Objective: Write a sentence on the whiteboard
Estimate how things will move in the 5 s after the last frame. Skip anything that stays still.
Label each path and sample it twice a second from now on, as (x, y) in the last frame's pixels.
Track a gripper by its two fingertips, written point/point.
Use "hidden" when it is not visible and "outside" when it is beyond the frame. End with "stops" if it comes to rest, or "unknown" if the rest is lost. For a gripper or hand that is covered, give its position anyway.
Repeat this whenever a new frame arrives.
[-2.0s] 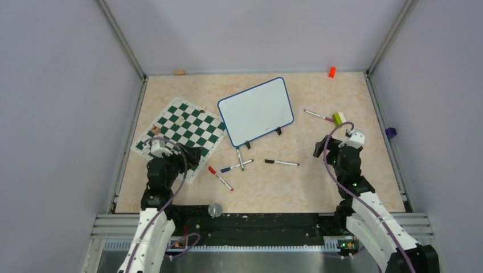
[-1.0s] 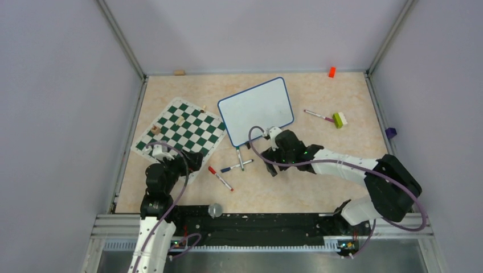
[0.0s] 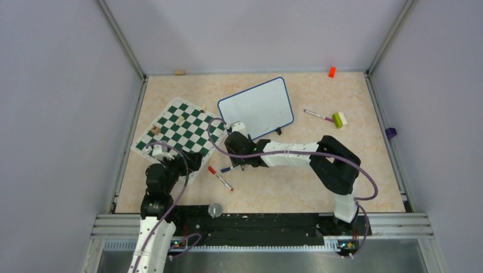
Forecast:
blue marker: (237, 165) (237, 165) (238, 168) (240, 175) hidden (236, 170) (230, 171) (226, 173) (224, 171) (226, 166) (221, 150)
blue marker cap: (226, 170) (226, 170) (225, 171) (227, 172) hidden (226, 161) (220, 161) (217, 161) (215, 160) (213, 156) (207, 143)
robot's left gripper: (188, 156)/(202, 152) (188, 156)/(202, 152) (188, 156)/(202, 152) (188, 156)/(202, 152) (193, 157)/(206, 153) (213, 158)/(218, 153) (216, 159)/(218, 155) (217, 158)/(218, 156) (217, 157)/(218, 157) (216, 151)/(216, 150) (208, 136)/(208, 135)
robot's right gripper: (234, 160)/(244, 156) (232, 167)/(244, 160) (231, 177)/(242, 170) (239, 183)/(247, 177) (251, 185)/(251, 185) (243, 179)/(243, 179) (233, 176)/(233, 176) (230, 178)/(230, 178) (227, 179)/(227, 178) (224, 171)/(235, 163) (213, 150)/(221, 146)

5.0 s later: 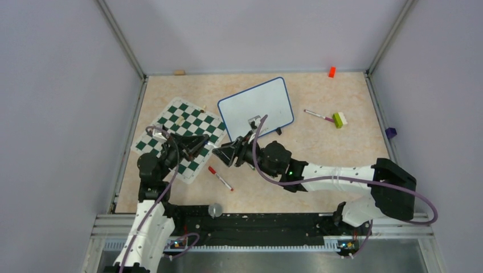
blue marker: (221, 149) (221, 148) (240, 157) (272, 164) (273, 167) (276, 173) hidden hidden hidden hidden hidden
blue marker cap: (207, 142) (207, 141) (203, 137) (202, 149) (203, 163) (220, 153) stops
robot's left gripper: (208, 136)/(208, 135) (208, 136)/(207, 135) (204, 134)/(204, 132) (203, 148)/(203, 147) (201, 163)/(204, 157) (197, 165)/(207, 153) (199, 163)/(210, 152) (205, 162)/(216, 155) (209, 162)/(222, 158) (211, 153)/(225, 153) (213, 142)/(226, 143)
robot's right gripper: (213, 150)/(220, 146) (214, 145)/(215, 145) (240, 156)/(240, 156) (271, 161)/(272, 161) (266, 165)/(267, 165) (270, 171)/(270, 171) (273, 170)/(274, 170) (280, 170)/(281, 170) (289, 163)/(290, 163) (285, 159)/(286, 159) (287, 157)/(287, 157)

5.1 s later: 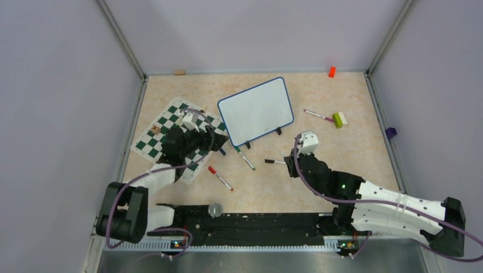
blue-framed whiteboard: (256, 112) (256, 112) (256, 112) (257, 111) (261, 120) (267, 130) (273, 136) stops
robot's left gripper: (214, 135)/(227, 137) (219, 125)/(231, 127) (227, 121)/(235, 122) (236, 121)/(236, 121) (238, 130)/(238, 130) (247, 140)/(248, 142) (237, 138)/(246, 145) (228, 142)/(239, 146) (224, 137)/(236, 141) (220, 134)/(233, 138) (215, 138)/(229, 142)
robot's right gripper: (287, 157)/(288, 156) (286, 151)/(287, 151) (284, 148)/(285, 148) (279, 145)/(280, 145) (284, 147)/(285, 147) (284, 148)/(285, 148) (284, 150)/(285, 150) (279, 148)/(280, 148) (282, 153)/(283, 152) stops

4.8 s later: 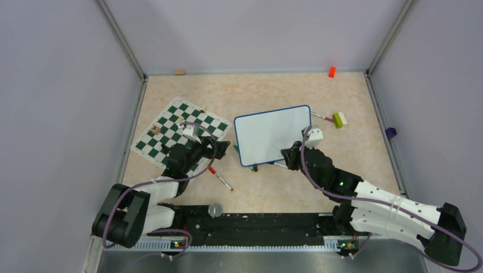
blue marker: (288, 155) (285, 155) (283, 154) (285, 153) (287, 153) (285, 155) (285, 154) (285, 154) (283, 151) (269, 144) (265, 137)
robot's left gripper: (214, 137)/(229, 141) (217, 141)/(230, 145) (218, 143)/(231, 148) (223, 143)/(235, 148) (223, 137)/(234, 142) (224, 137)/(236, 142) (229, 147)/(239, 151) (227, 134)/(238, 140) (237, 131)/(246, 137) (247, 139)/(251, 144) (245, 135)/(249, 141)
robot's right gripper: (283, 150)/(284, 150) (282, 150)/(283, 150) (281, 150)/(281, 150) (280, 151)/(281, 150) (284, 149)/(285, 148) (283, 150)/(283, 150) (283, 149)/(284, 149) (283, 150)/(284, 150) (282, 148)/(283, 148) (264, 140)/(265, 140) (259, 133)/(260, 133)

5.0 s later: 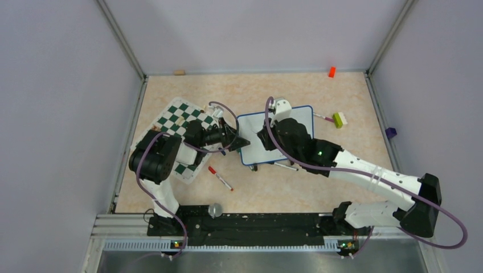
robot's left gripper: (245, 135)/(249, 141) (244, 136)/(249, 142) (246, 139)/(249, 144) (245, 140)/(248, 147) (247, 148)/(248, 151) stops
robot's right gripper: (259, 133)/(260, 133) (266, 129)/(267, 129) (268, 130)/(269, 130) (270, 129)/(271, 129) (270, 129)/(271, 129) (266, 132)/(267, 132) (259, 130)/(260, 130) (249, 126)/(250, 125) (248, 123)/(249, 123) stops

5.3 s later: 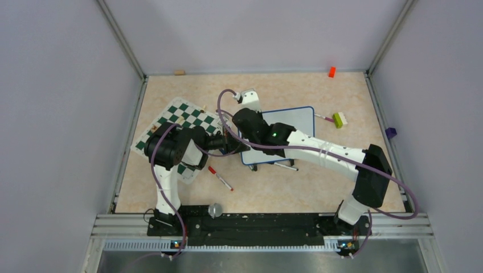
robot's right gripper: (249, 123)/(250, 123) (250, 124)/(251, 123) (249, 124)/(250, 124) (248, 123)/(249, 123) (249, 132)/(250, 132) (247, 134)/(248, 134) (247, 133)/(248, 133) (256, 127)/(257, 126) stops

